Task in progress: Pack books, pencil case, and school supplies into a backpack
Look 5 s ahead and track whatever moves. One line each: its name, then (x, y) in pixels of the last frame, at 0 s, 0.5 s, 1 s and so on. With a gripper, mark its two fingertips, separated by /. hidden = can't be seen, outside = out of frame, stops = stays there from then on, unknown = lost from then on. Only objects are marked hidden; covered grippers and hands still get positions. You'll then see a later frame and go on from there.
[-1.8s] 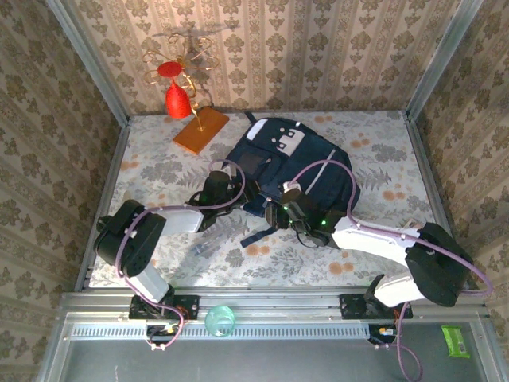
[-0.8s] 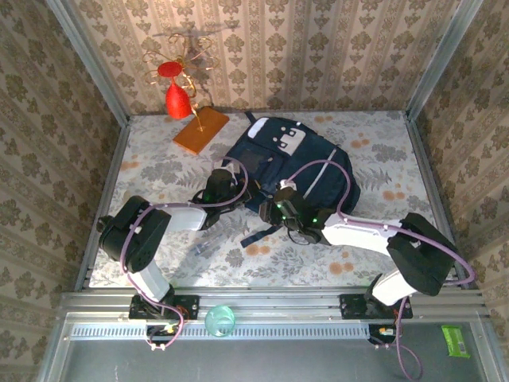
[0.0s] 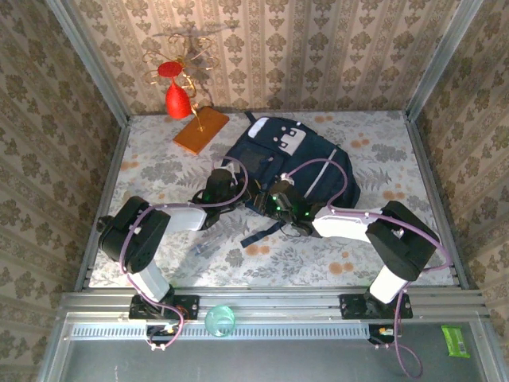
left gripper: (258, 182)/(261, 189) (259, 182)/(262, 188) (259, 181)/(263, 188) (260, 182)/(264, 187) (262, 182)/(265, 187) (260, 183)/(263, 188) (258, 182)/(261, 187) (251, 179)/(253, 184) (250, 179)/(252, 184) (241, 169)/(243, 177) (262, 182)/(263, 190)
right gripper: (257, 197)/(255, 205) (258, 200)/(257, 207) (261, 202)/(260, 208) (264, 201)/(263, 207) (271, 202)/(269, 209) (284, 203)/(281, 210) (297, 205)/(295, 212) (301, 205)/(300, 212) (309, 204)/(308, 210) stops

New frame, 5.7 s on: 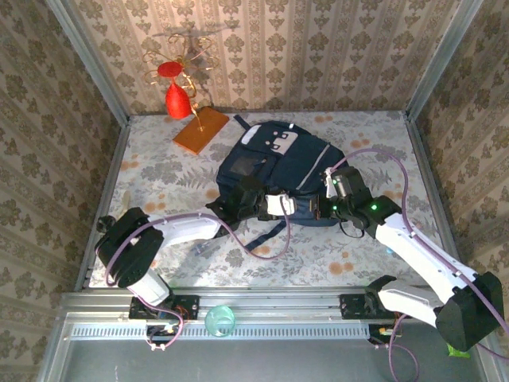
left gripper: (291, 200)/(292, 208) (283, 196)/(285, 204) (278, 193)/(282, 202) (278, 192)/(282, 200) (278, 192)/(282, 199) (278, 192)/(282, 199) (278, 192)/(282, 199) (279, 193)/(283, 202) (280, 195)/(285, 206) (282, 198)/(287, 211) (289, 198)/(293, 210)
right gripper: (311, 202)/(310, 209) (309, 206)/(308, 212) (307, 210)/(306, 216) (304, 214)/(303, 221) (301, 217)/(301, 224) (301, 212)/(300, 219) (301, 212)/(300, 219) (302, 215)/(301, 221) stops

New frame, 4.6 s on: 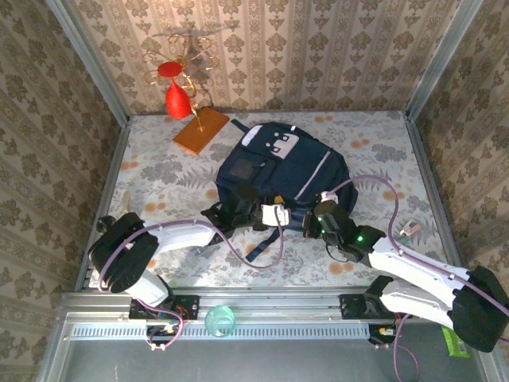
navy blue backpack: (285, 177) (285, 177) (284, 177) (282, 178) (280, 179) (279, 181) (278, 182) (277, 182) (275, 182) (278, 179) (281, 181)
left gripper: (282, 198)/(287, 212) (290, 199)/(293, 210) (287, 200)/(290, 207) (280, 197)/(283, 203) (272, 192)/(275, 198) (279, 195)/(283, 205) (285, 198)/(289, 211) (282, 202)/(285, 209) (268, 198)/(270, 203) (262, 188)/(266, 198) (273, 190)/(280, 215)
right gripper: (304, 218)/(303, 225) (305, 216)/(304, 223) (310, 214)/(309, 221) (315, 211)/(313, 218) (314, 208)/(313, 215) (304, 211)/(303, 218) (296, 214)/(296, 221) (301, 212)/(301, 220) (312, 205)/(312, 212) (303, 204)/(303, 211) (296, 207)/(296, 214)

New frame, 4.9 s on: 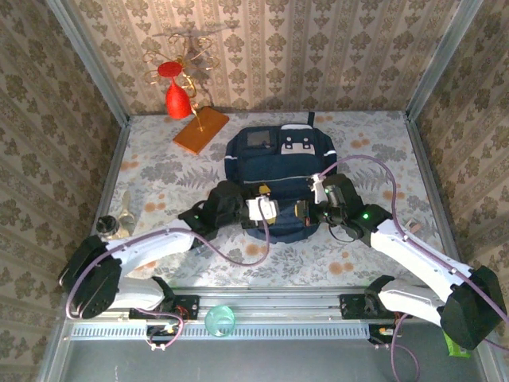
left gripper: (269, 189)/(277, 217) (282, 192)/(287, 206) (269, 192)/(273, 200) (259, 182)/(265, 193) (273, 187)/(278, 198) (286, 193)/(291, 202) (277, 195)/(279, 201) (270, 194)/(272, 201) (269, 194)/(271, 201) (272, 196)/(273, 203) (274, 197)/(275, 205)
right gripper: (296, 207)/(296, 214) (300, 206)/(300, 213) (315, 203)/(314, 209) (310, 201)/(310, 207) (307, 202)/(306, 209) (303, 203)/(303, 210) (310, 200)/(310, 207) (317, 192)/(317, 198) (318, 188)/(318, 193) (310, 189)/(311, 194) (298, 194)/(299, 201)

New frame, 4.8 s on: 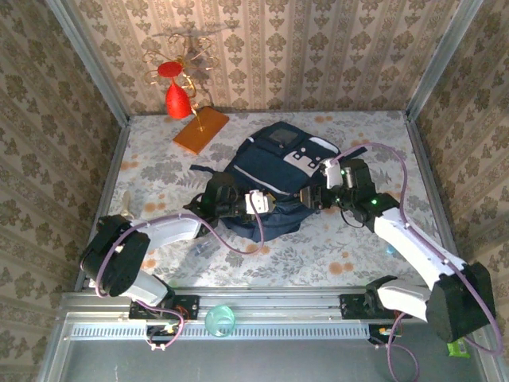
left gripper: (274, 197)/(275, 205) (274, 197)/(275, 205) (274, 198)/(275, 205) (274, 198)/(275, 205) (283, 200)/(285, 208) (271, 184)/(275, 197) (252, 169)/(254, 175) (246, 170)/(247, 177) (244, 172)/(246, 179) (243, 174)/(246, 181) (243, 176)/(246, 184)
right gripper: (300, 193)/(301, 200) (295, 196)/(297, 203) (296, 200)/(298, 208) (296, 201)/(298, 208) (296, 206)/(298, 214) (297, 207)/(299, 214) (298, 206)/(300, 213) (295, 207)/(297, 214) (286, 209)/(287, 217) (278, 209)/(279, 216) (273, 205)/(273, 212)

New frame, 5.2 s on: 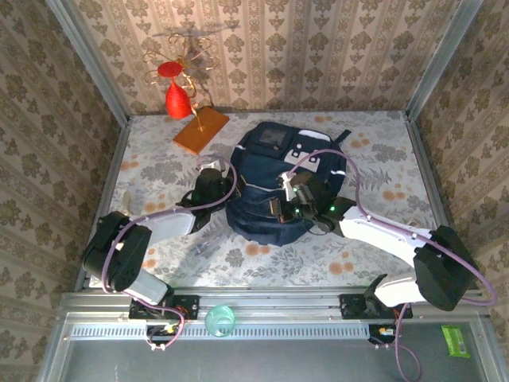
navy blue backpack: (283, 181) (286, 181) (288, 181) (288, 181) (291, 182) (296, 182) (297, 182) (298, 182) (298, 184) (294, 185) (289, 184)
left gripper: (243, 177)/(246, 185) (251, 182)/(254, 190) (258, 187)/(262, 195) (259, 188)/(263, 195) (265, 190)/(269, 198) (274, 188)/(278, 197) (272, 177)/(275, 186) (272, 178)/(275, 186) (270, 178)/(273, 186) (265, 178)/(269, 185) (261, 177)/(265, 184)
right gripper: (270, 203)/(271, 211) (284, 204)/(285, 212) (294, 210)/(296, 218) (279, 213)/(281, 221) (282, 213)/(284, 221) (302, 210)/(304, 218) (302, 211)/(304, 219) (298, 216)/(300, 224) (291, 220)/(293, 228) (289, 217)/(291, 225) (293, 212)/(295, 219)

